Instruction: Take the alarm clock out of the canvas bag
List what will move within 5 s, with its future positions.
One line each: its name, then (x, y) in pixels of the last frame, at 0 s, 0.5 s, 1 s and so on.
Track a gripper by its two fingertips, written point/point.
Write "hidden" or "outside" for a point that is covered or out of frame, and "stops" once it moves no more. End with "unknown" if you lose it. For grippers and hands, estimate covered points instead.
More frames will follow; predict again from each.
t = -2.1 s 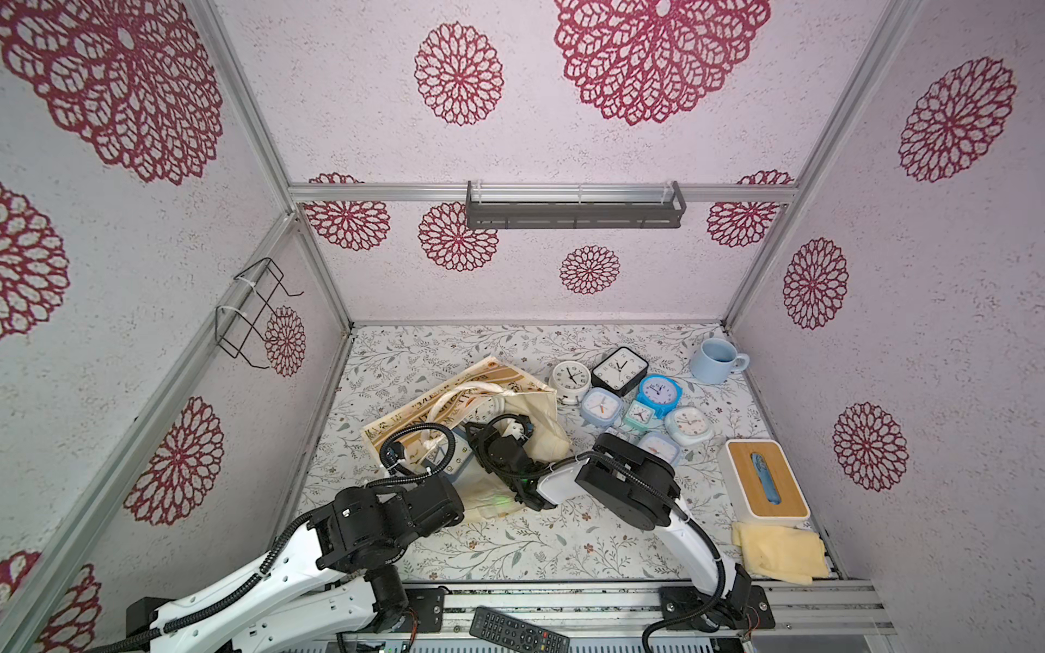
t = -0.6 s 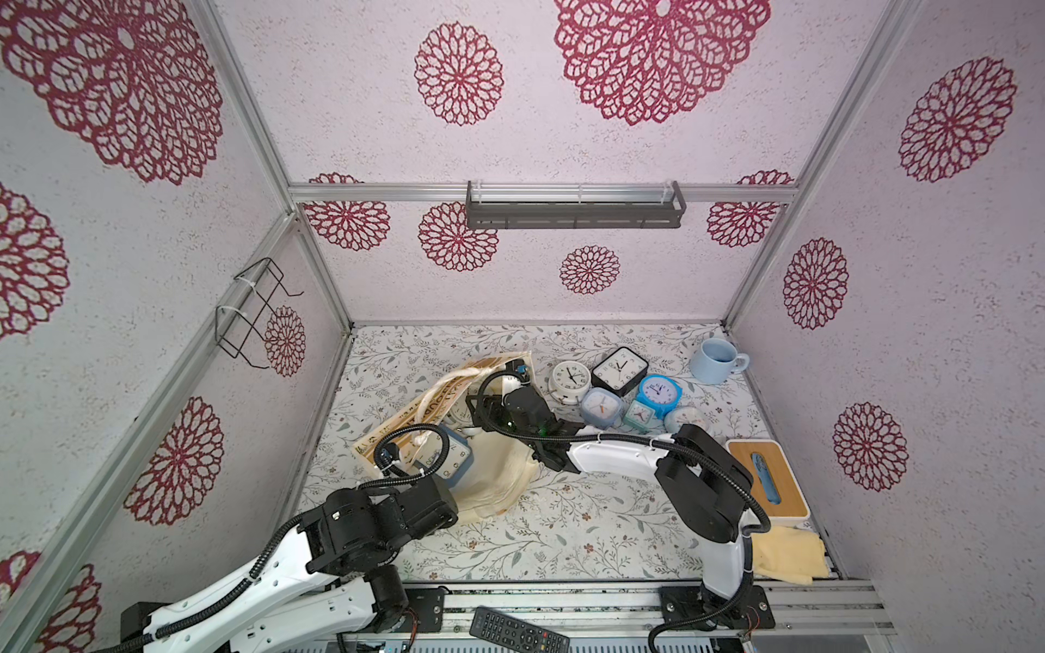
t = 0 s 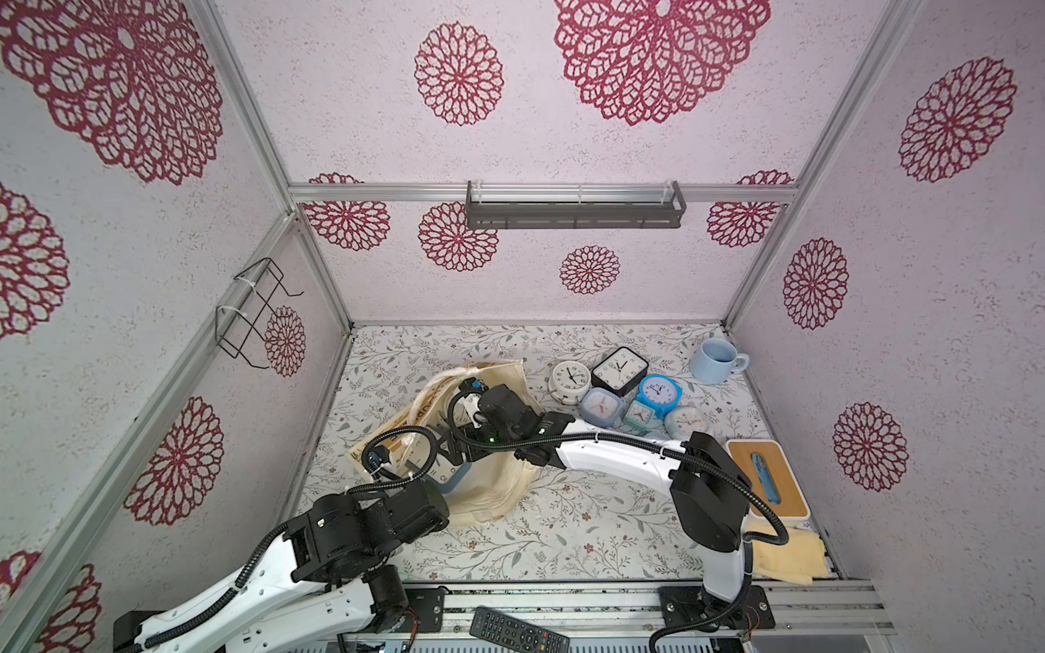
blue rectangular alarm clock: (441, 460) (437, 460) (434, 460) (433, 460) (438, 456) (469, 462) (538, 428) (591, 393) (567, 421) stops
robot's left gripper: (410, 507)/(412, 507) (416, 513)/(417, 513) (416, 515)/(418, 515) (416, 515)/(418, 515) (413, 512)/(414, 511) (394, 502)/(395, 501) (390, 502)/(391, 501) (391, 502)/(392, 501) (397, 499)/(399, 498) stops
robot's right gripper: (436, 447)/(466, 435) (444, 461)/(478, 460) (434, 452)/(458, 456) (434, 461)/(449, 463) (440, 451)/(452, 451) (483, 471)/(495, 465) (569, 441)/(580, 434) (605, 407)/(618, 411) (571, 423)/(583, 431) (567, 422)/(579, 434) (569, 426)/(587, 444)

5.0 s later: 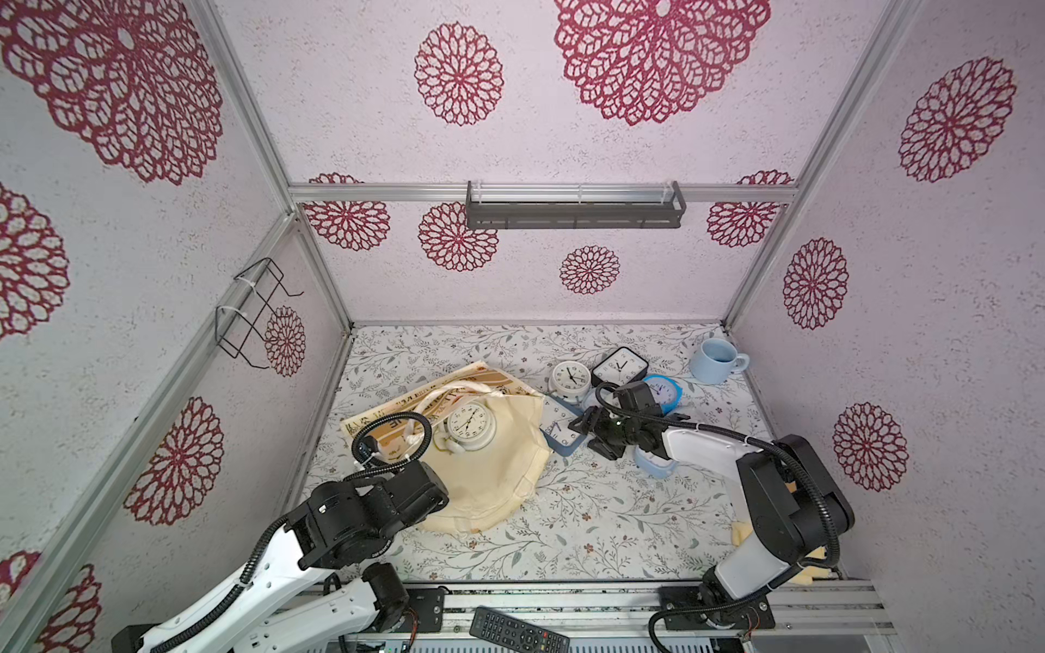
white twin-bell alarm clock: (467, 426) (469, 426) (469, 426) (470, 425) (474, 424) (480, 424) (481, 427) (480, 426) (477, 426) (489, 428) (496, 429)
robot's right gripper: (569, 426)/(587, 444) (531, 431)/(552, 415) (466, 501)/(478, 472) (432, 466)/(443, 443) (436, 447)/(442, 435) (447, 440)/(447, 439) (460, 434)/(461, 433) (440, 459)/(453, 433) (440, 446)/(453, 418) (454, 430)/(463, 412) (466, 418)/(474, 404)

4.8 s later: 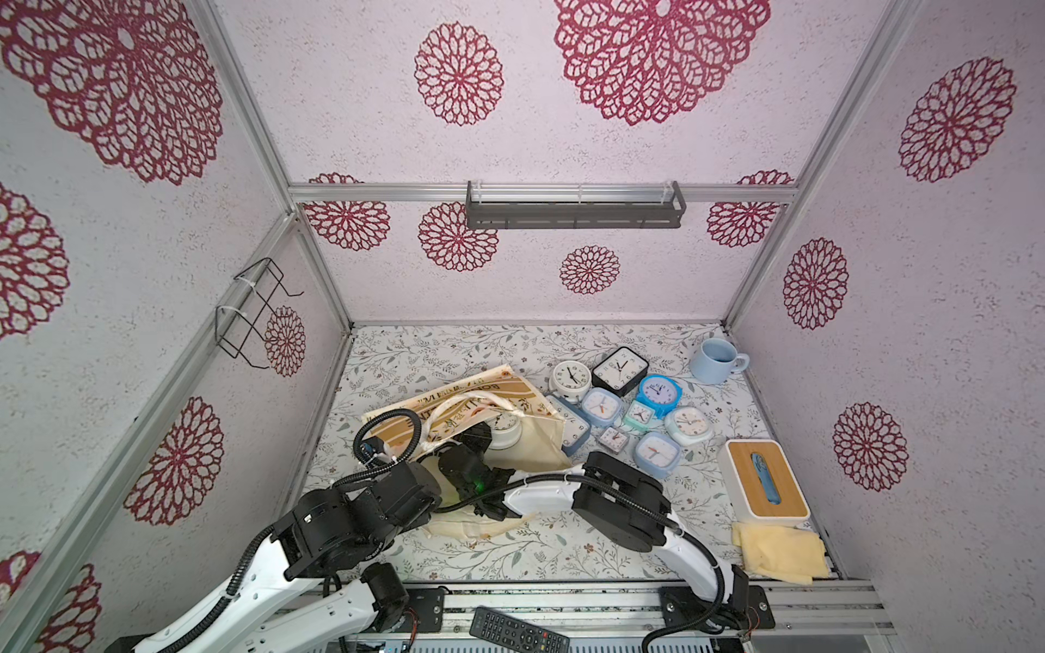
cream canvas bag: (465, 446) (464, 446) (467, 441) (467, 446) (465, 447) (466, 447) (468, 448) (469, 448) (469, 445) (465, 439) (454, 426)
white twin-bell alarm clock: (496, 429) hidden hidden (485, 462) (488, 452) (487, 453) (489, 453) (491, 452) hidden hidden hidden
robot's left gripper: (410, 498)/(412, 498) (404, 492)/(406, 491) (412, 479)/(414, 479) (412, 475)/(414, 474) (404, 489)/(405, 488) (405, 489)/(407, 489) (405, 487)/(407, 486) (407, 483)/(408, 482) (409, 470)/(410, 469) (392, 454)/(393, 453) (375, 445)/(376, 443)
robot's right gripper: (462, 424)/(470, 408) (473, 417)/(477, 408) (484, 416)/(485, 415) (486, 439)/(492, 425) (493, 510)/(490, 485) (476, 495)/(474, 479) (470, 478)/(469, 476) (477, 471)/(478, 469) (502, 475)/(503, 472) (548, 465)/(549, 463) (608, 454)/(609, 452)

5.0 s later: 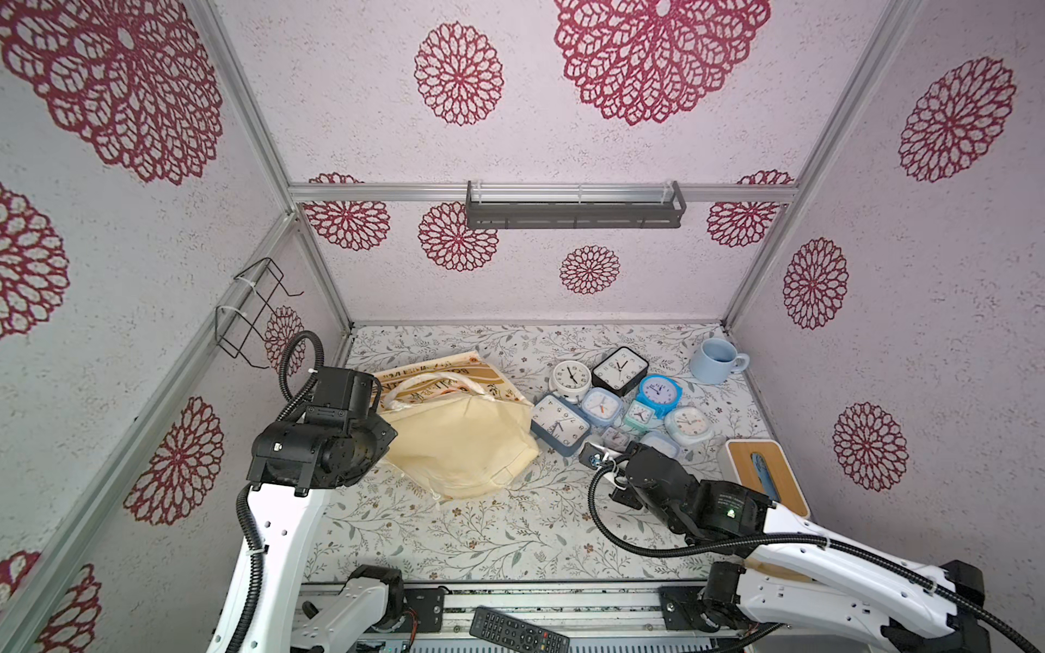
cream canvas bag: (454, 426) (456, 423) (457, 423) (459, 420) (463, 411) (465, 406) (469, 406) (478, 405) (481, 399) (489, 386) (499, 377)
robot's left gripper: (375, 445)/(376, 443) (379, 441)/(380, 440) (380, 442)/(381, 441) (386, 440)/(387, 439) (402, 442)/(403, 441) (412, 442)/(412, 440) (414, 438)/(415, 437) (419, 430)/(419, 428) (420, 432)/(420, 431) (407, 428)/(416, 408) (383, 437)/(399, 414)
robot's right gripper: (608, 454)/(609, 452) (601, 462)/(602, 460) (594, 497)/(594, 495) (596, 510)/(600, 493) (542, 465)/(566, 448) (495, 438)/(520, 450) (495, 429)/(520, 442) (523, 448)/(547, 465) (509, 433)/(510, 434) (530, 376)/(531, 377) (544, 359)/(556, 365)

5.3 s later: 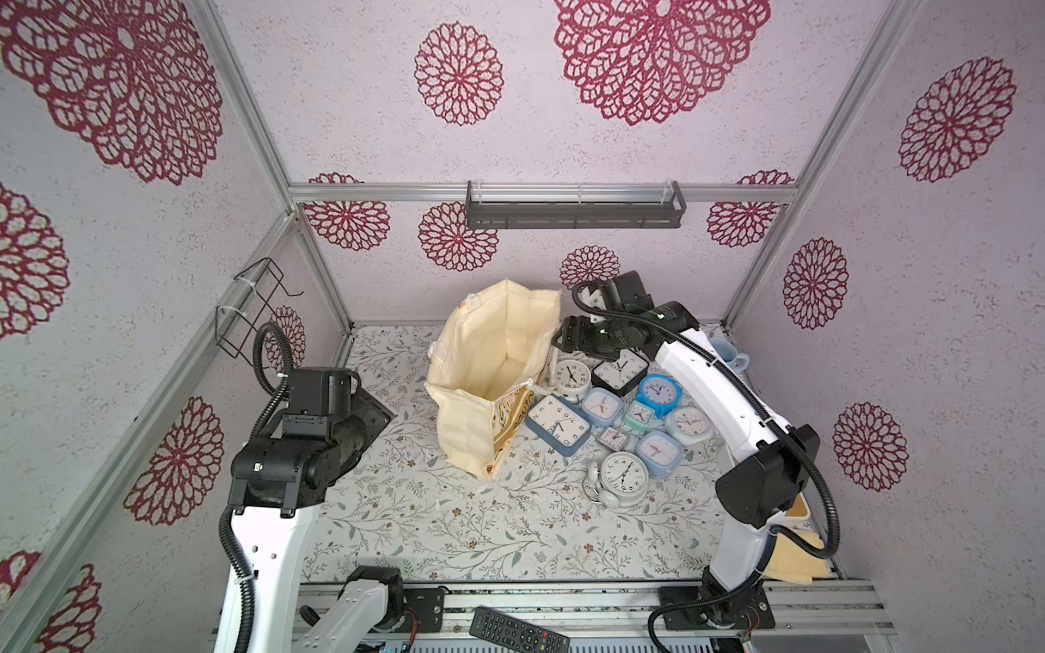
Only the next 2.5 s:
robot's left gripper: (355, 435)/(380, 406) (307, 459)/(346, 422) (335, 446)/(374, 421) (348, 413)/(388, 397) stops
robot's right gripper: (553, 341)/(582, 347) (673, 373)/(720, 373) (689, 443)/(729, 451) (674, 413)/(711, 417) (664, 418)/(703, 418) (664, 415)/(704, 416)

